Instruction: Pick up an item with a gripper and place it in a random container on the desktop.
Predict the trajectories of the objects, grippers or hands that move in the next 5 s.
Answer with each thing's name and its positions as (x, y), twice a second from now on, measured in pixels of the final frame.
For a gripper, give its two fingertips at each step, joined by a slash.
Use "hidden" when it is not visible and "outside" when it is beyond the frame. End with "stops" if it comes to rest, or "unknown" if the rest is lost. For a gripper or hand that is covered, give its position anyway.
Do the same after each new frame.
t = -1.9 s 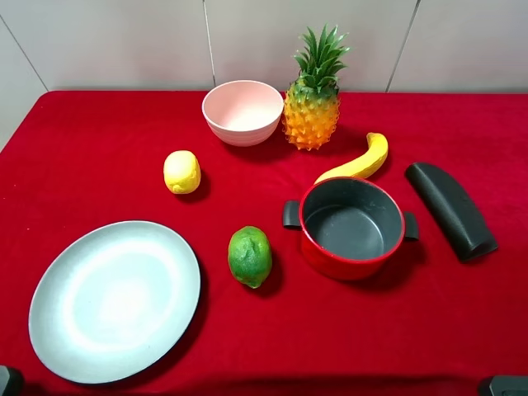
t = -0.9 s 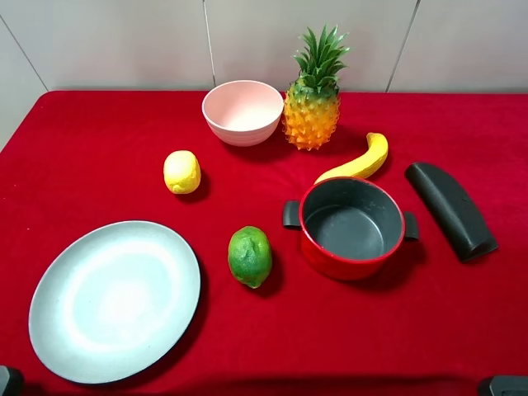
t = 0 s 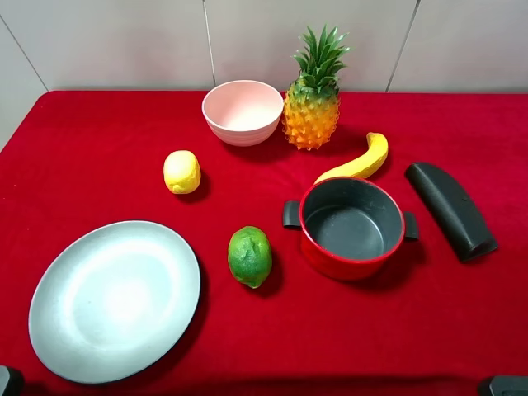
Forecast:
yellow lemon: (182, 172) (182, 172) (182, 172) (182, 172) (182, 172) (182, 172) (182, 172) (184, 173) (186, 173) (185, 173) (178, 158)
black robot gripper: outside (0, 135)/(26, 145) (24, 122)/(82, 134) (86, 122)/(147, 137) (116, 135)/(173, 151) (135, 151)/(188, 167) (153, 167)/(204, 182) (160, 174)/(203, 188) (167, 181)/(203, 194) (166, 182)/(202, 194) (159, 168)/(197, 180)

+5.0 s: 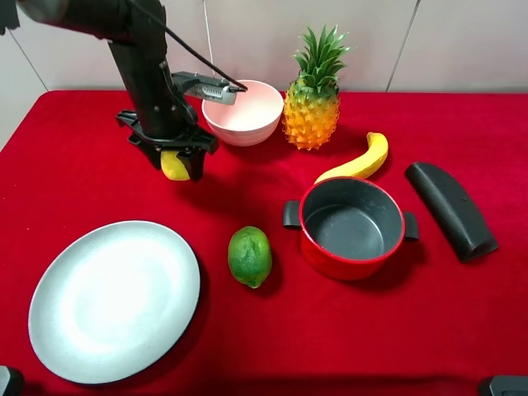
yellow lemon: (178, 158) (191, 134) (233, 128) (285, 140) (332, 172) (343, 196) (338, 209) (333, 228) stops
black robot gripper: (159, 168)/(197, 180) (171, 144)/(211, 158) (212, 135)/(253, 154) (264, 143)/(304, 169) (310, 172)/(348, 203) (322, 196)/(356, 228) (318, 206)/(350, 238) (313, 206)/(354, 241) (311, 188)/(367, 243) (320, 165)/(377, 222) (325, 134)/(388, 195)

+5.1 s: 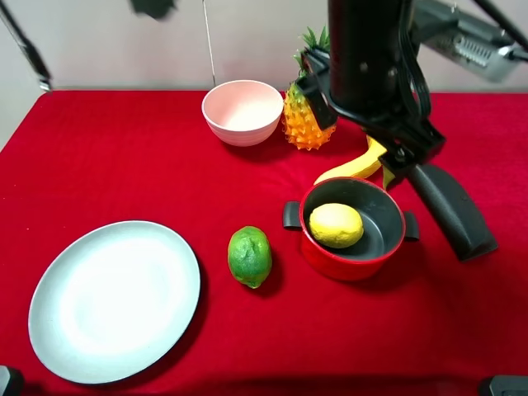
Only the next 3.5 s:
black robot gripper: (326, 126)/(390, 188) (246, 92)/(313, 159) (193, 101)/(192, 167) outside outside outside outside outside

